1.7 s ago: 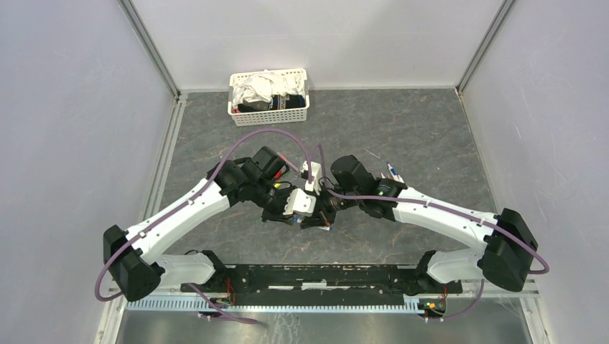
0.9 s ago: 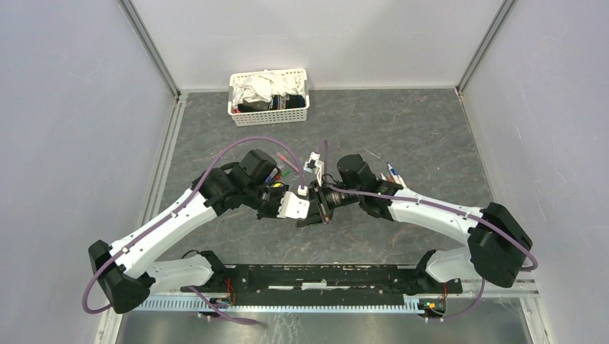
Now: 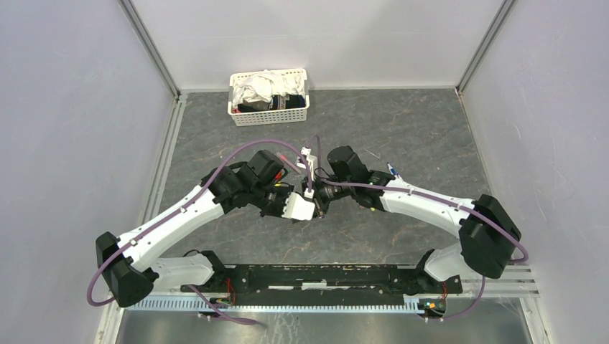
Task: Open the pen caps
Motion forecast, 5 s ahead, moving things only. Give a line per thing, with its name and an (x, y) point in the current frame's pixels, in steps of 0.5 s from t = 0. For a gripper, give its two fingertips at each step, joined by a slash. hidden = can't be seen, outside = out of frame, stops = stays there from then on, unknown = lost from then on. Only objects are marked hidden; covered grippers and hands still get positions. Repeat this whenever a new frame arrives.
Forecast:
white pen with blue cap: (301, 211) hidden hidden (315, 219) (314, 218) (313, 216) (312, 215) (311, 214) (309, 213) stops
robot's left gripper: (292, 208)/(290, 213) (290, 206)/(289, 209) (275, 191)/(274, 194) (278, 197)/(274, 207) (290, 207)/(285, 224) (290, 208)/(289, 210) (287, 198)/(286, 201) (223, 174)/(223, 174) (285, 194)/(279, 214) (295, 201)/(293, 208) (291, 203)/(290, 205)
robot's right gripper: (293, 219)/(294, 218) (292, 216)/(292, 216) (298, 213)/(298, 212) (319, 239)/(320, 238) (295, 221)/(296, 220) (291, 218)/(292, 217) (290, 208)/(290, 208) (346, 246)/(346, 245) (321, 222)/(322, 221) (303, 216)/(303, 215) (298, 217)/(300, 212)

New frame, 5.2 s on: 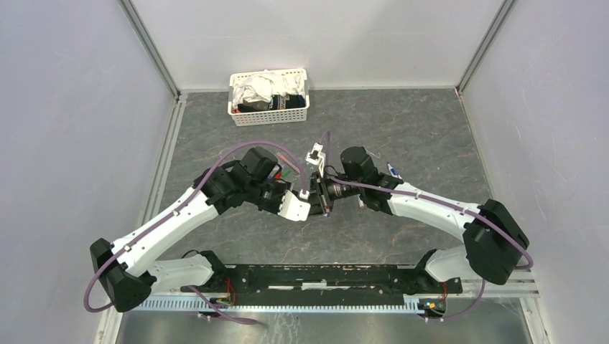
white pen with blue cap: (306, 210) hidden hidden hidden hidden hidden hidden hidden hidden (338, 245) (325, 233)
robot's left gripper: (292, 201)/(291, 203) (294, 194)/(289, 211) (292, 197)/(291, 201) (290, 199)/(288, 202) (288, 198)/(287, 201) (282, 187)/(280, 190) (280, 193)/(277, 198) (282, 193)/(281, 195) (276, 187)/(275, 189) (211, 166)/(211, 166) (288, 195)/(276, 218)
robot's right gripper: (296, 215)/(296, 214) (293, 211)/(293, 210) (291, 211)/(291, 211) (286, 212)/(288, 210) (286, 211)/(286, 211) (283, 199)/(284, 199) (280, 206)/(281, 206) (281, 206)/(282, 205) (276, 199)/(276, 199) (332, 250)/(332, 250) (308, 228)/(309, 227)

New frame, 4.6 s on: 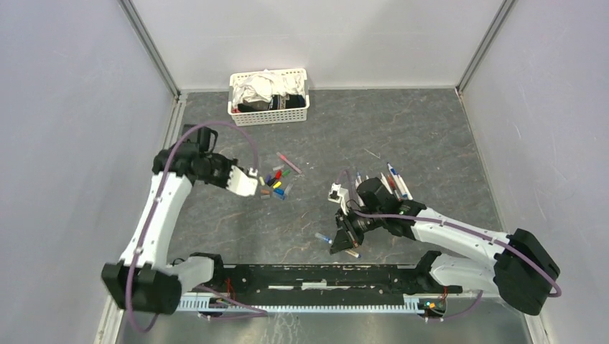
white pen with blue cap: (338, 245) (322, 231) (308, 222) (309, 218) (310, 215) (307, 215) stops
robot's left gripper: (230, 171)/(230, 171) (292, 199)/(281, 221) (295, 209)/(292, 218) (291, 214)/(290, 217) (286, 203)/(285, 206) (292, 191)/(281, 218) (295, 195)/(288, 216) (294, 203)/(290, 216) (293, 207)/(291, 212) (291, 208)/(290, 211) (288, 209)/(285, 216)
robot's right gripper: (330, 250)/(331, 250) (304, 226)/(305, 225) (301, 223)/(301, 222) (298, 224)/(300, 218) (297, 223)/(298, 221) (296, 218)/(296, 218) (297, 218)/(297, 217) (298, 216)/(298, 216) (297, 219)/(297, 218) stops

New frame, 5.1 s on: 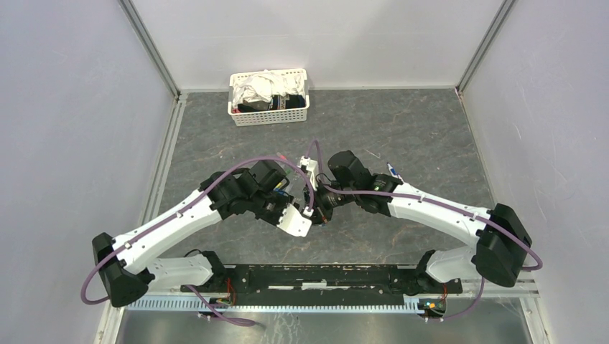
white pen with blue cap: (304, 218) (304, 218) (303, 217) (300, 215) (296, 213) hidden (301, 220) (298, 217) (295, 213) (296, 208) (298, 199)
robot's left gripper: (287, 210)/(285, 215) (290, 212)/(286, 220) (290, 212)/(288, 216) (289, 209)/(288, 213) (283, 210)/(281, 214) (207, 174)/(207, 174) (286, 204)/(281, 216) (286, 211)/(283, 221) (287, 210)/(285, 217) (285, 209)/(284, 211) (279, 193)/(278, 195)
robot's right gripper: (298, 224)/(298, 223) (297, 224)/(298, 224) (297, 224)/(297, 223) (290, 221)/(291, 220) (283, 221)/(284, 220) (340, 265)/(340, 264) (299, 225)/(300, 224) (290, 221)/(290, 220) (287, 218)/(288, 217) (289, 217)/(289, 216) (283, 199)/(283, 199)

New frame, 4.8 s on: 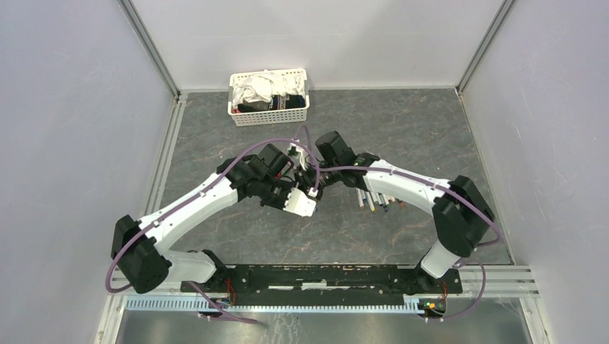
white pen with blue cap: (298, 202) (299, 197) (302, 203) (305, 208) (309, 210) (310, 210) (308, 208) (305, 205) stops
robot's left gripper: (286, 199)/(285, 201) (226, 176)/(226, 178) (282, 188)/(281, 191) (291, 204)/(290, 206) stops
robot's right gripper: (290, 208)/(291, 207) (329, 232)/(330, 231) (317, 223)/(321, 216) (294, 214)/(295, 209) (300, 214)/(300, 213) (301, 214)/(301, 214) (296, 210)/(298, 206) stops

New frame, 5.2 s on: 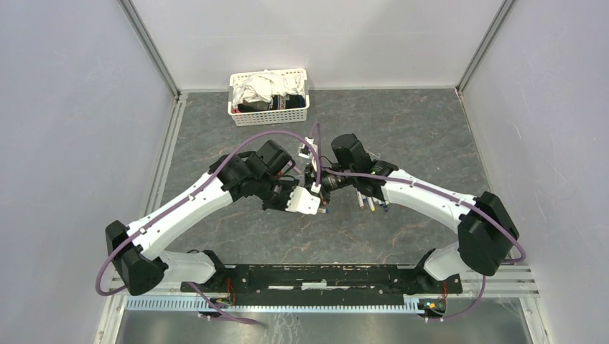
white pen with blue cap: (304, 204) (304, 205) (304, 206) (323, 221) (342, 235) (320, 220) (306, 213) (307, 213) (310, 214) (308, 214) (305, 214)
robot's left gripper: (291, 203)/(290, 208) (292, 201)/(291, 205) (291, 202)/(290, 206) (288, 201)/(286, 205) (203, 170)/(203, 170) (285, 193)/(278, 214) (294, 191)/(286, 220) (283, 191)/(279, 221) (283, 199)/(281, 227) (295, 207)/(294, 213) (291, 209)/(290, 213)
robot's right gripper: (295, 209)/(295, 209) (293, 213)/(294, 209) (290, 215)/(291, 212) (286, 212)/(287, 212) (333, 242)/(334, 241) (306, 226)/(306, 226) (293, 218)/(293, 218) (296, 218)/(296, 217) (298, 220)/(298, 219) (296, 219)/(296, 218) (293, 223)/(293, 219)

